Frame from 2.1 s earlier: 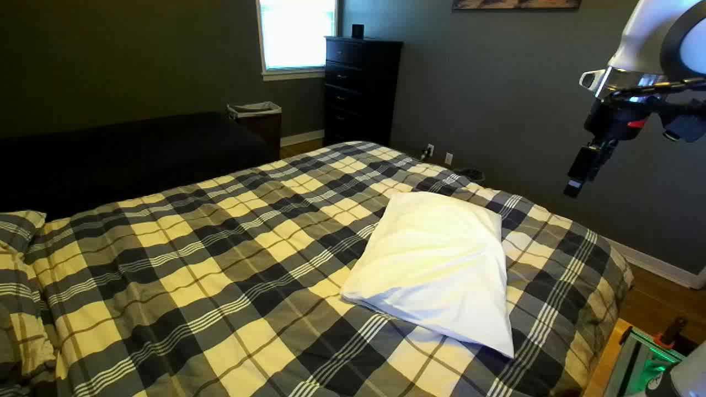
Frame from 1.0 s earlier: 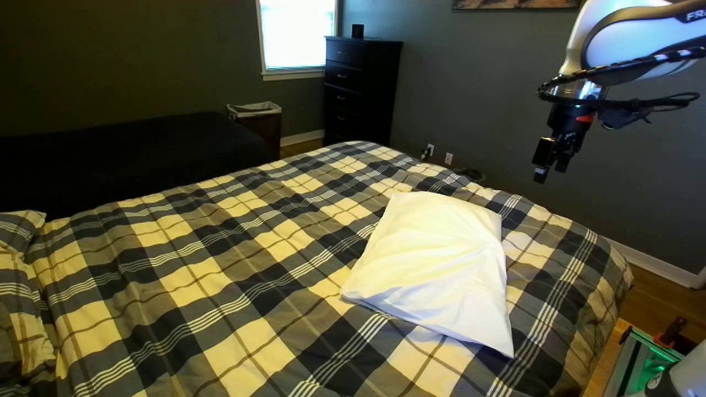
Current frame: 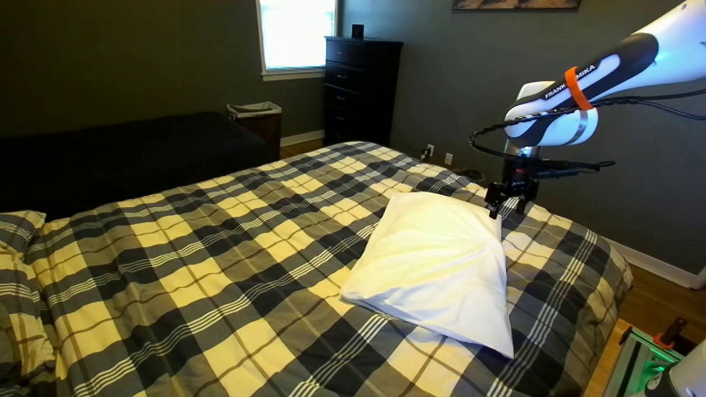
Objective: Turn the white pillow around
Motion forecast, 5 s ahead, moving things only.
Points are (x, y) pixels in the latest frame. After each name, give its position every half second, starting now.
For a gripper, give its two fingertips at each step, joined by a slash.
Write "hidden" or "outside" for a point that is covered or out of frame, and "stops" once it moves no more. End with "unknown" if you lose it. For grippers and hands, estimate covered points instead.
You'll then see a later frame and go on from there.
white pillow: (438, 262) (438, 262) (438, 262) (438, 262) (437, 262) (434, 260) (432, 258) (426, 251) (416, 239) (405, 229) (399, 224)
gripper: (519, 214)/(495, 218) (515, 233)/(490, 235) (516, 247)/(492, 249) (512, 255)/(487, 253) (494, 256)/(477, 252) (486, 254)/(482, 253) (483, 238)/(482, 238) (466, 206)/(465, 206) (440, 180)/(440, 180) (417, 163)/(417, 164) (407, 155)/(407, 155)

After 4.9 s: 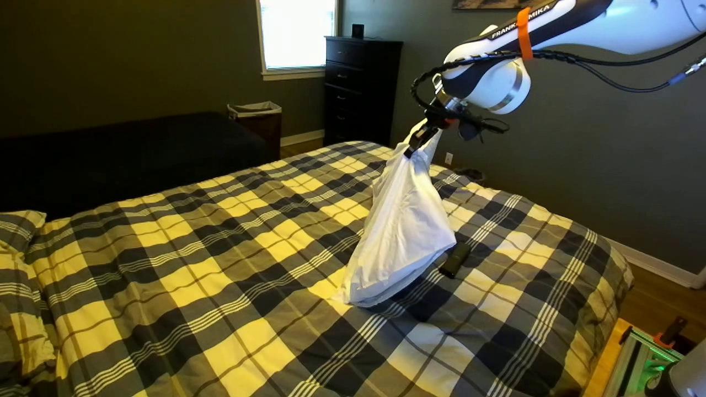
white pillow: (398, 224) (401, 224) (405, 228) (408, 231) (414, 223) (400, 200) (390, 189) (382, 185) (373, 195) (366, 207) (365, 211)
gripper: (408, 156)/(408, 156) (402, 154)/(402, 155) (394, 163)/(394, 164) (395, 166)/(395, 167) (405, 153)/(405, 154) (404, 133)/(404, 133) (399, 125)/(399, 126) (395, 127)/(394, 127) (387, 127)/(386, 128) (383, 108)/(379, 118) (396, 121)/(391, 137)

